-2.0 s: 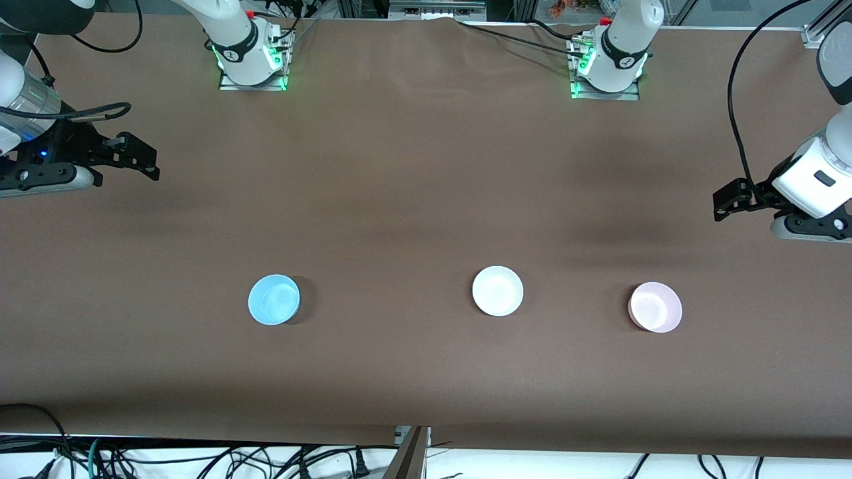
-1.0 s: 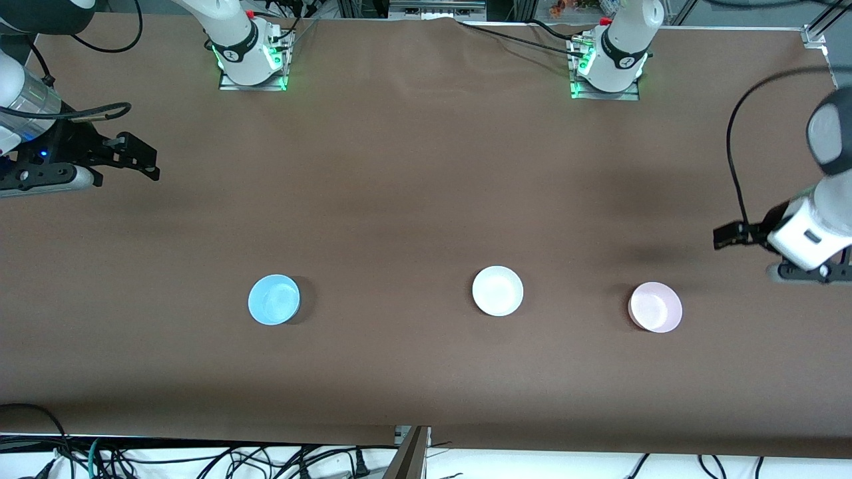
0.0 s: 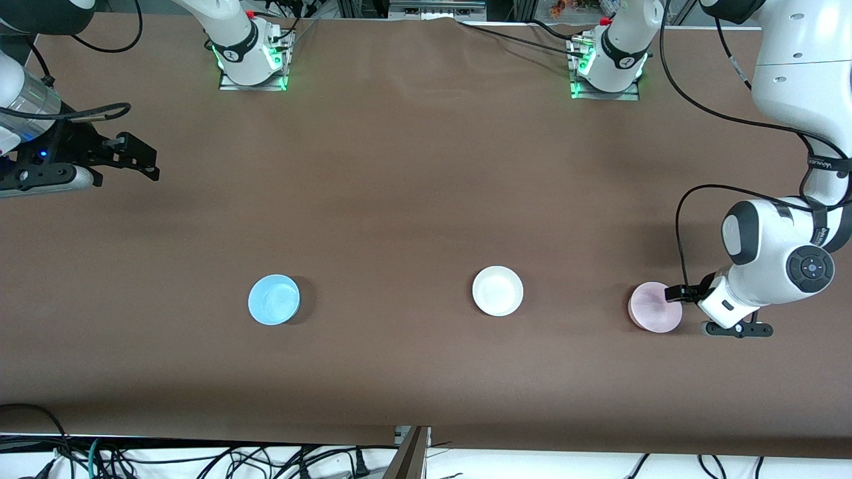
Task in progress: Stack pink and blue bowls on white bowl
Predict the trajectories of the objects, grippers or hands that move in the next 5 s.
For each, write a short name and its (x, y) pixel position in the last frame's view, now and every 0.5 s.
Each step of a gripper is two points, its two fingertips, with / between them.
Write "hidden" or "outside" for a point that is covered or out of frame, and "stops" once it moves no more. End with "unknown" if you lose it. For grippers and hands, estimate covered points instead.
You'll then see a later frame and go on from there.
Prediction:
pink bowl: (655, 307) (655, 307) (655, 307) (655, 307) (656, 302) (630, 297) (575, 290) (522, 278) (501, 283) (498, 289) (497, 291)
blue bowl: (274, 299) (274, 299) (274, 299) (274, 299) (274, 299) (274, 299) (274, 299) (274, 299) (273, 299) (274, 297) (302, 297)
robot's left gripper: (669, 299)/(707, 299) (664, 302)/(700, 303) (665, 303)/(693, 304) (670, 303)/(685, 304) (676, 304)/(678, 304) (649, 294)/(650, 294) (594, 281)/(595, 281) (541, 266)/(542, 266) (519, 269)/(520, 269) (515, 274)/(516, 274) (510, 281)/(517, 276)
robot's right gripper: (103, 182)/(155, 177) (103, 182)/(155, 177) (103, 182)/(155, 177) (116, 201)/(167, 196) (168, 241)/(213, 235) (209, 284)/(249, 279) (235, 295)/(271, 291) (229, 298)/(259, 295) (242, 298)/(251, 297) (249, 298)/(250, 298) (271, 298)/(272, 298)

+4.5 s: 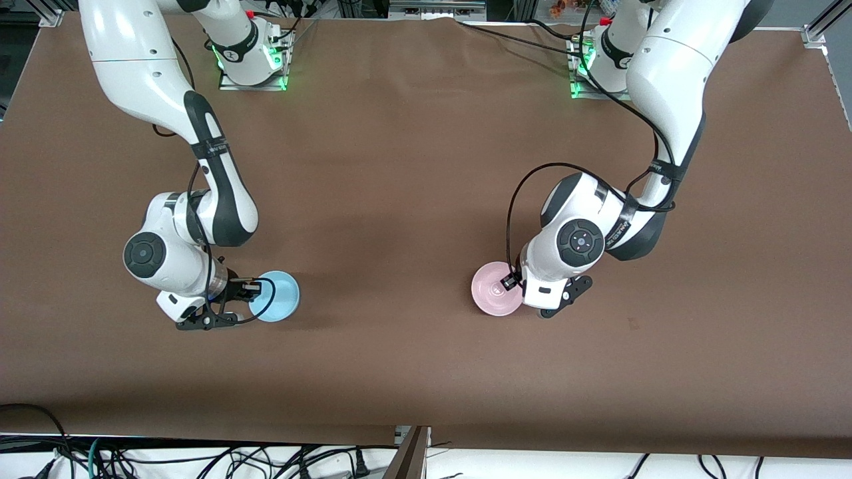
blue bowl: (274, 297) (302, 297) (330, 298) (366, 296) (377, 296) (403, 299) (458, 301) (497, 291) stops
robot's left gripper: (515, 274)/(516, 274) (510, 281)/(517, 276) (508, 288)/(527, 274) (506, 294)/(525, 281) (509, 299)/(528, 286) (518, 294)/(538, 276) (654, 252)/(685, 243) (727, 236)/(765, 235) (723, 235)/(767, 235) stops
robot's right gripper: (249, 298)/(250, 298) (271, 298)/(272, 298) (301, 295)/(302, 295) (341, 287)/(342, 288) (346, 286)/(347, 287) (376, 287)/(377, 287) (446, 287)/(447, 288) (481, 275)/(482, 276) stops

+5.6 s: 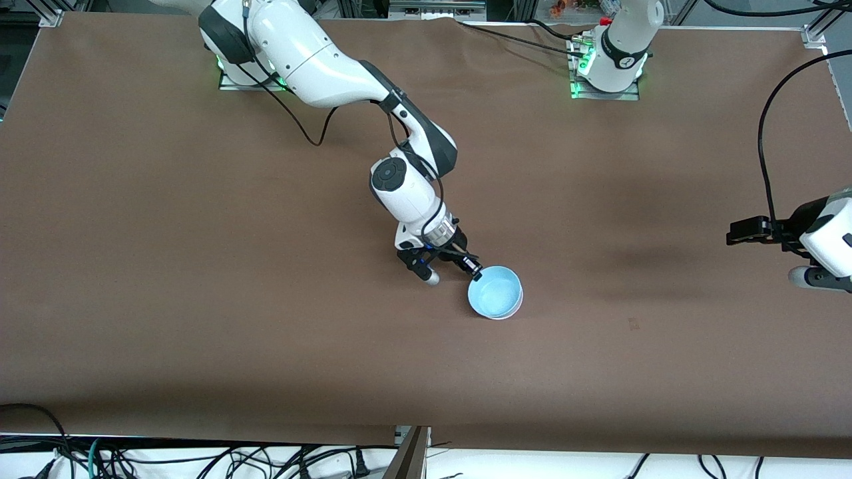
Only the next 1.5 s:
robot's left gripper: (729, 239)/(780, 244) (716, 237)/(766, 242) (709, 224)/(758, 229) (708, 221)/(757, 226)
robot's right gripper: (478, 278)/(478, 278) (474, 276)/(481, 281) (455, 280)/(475, 294) (360, 265)/(398, 278)

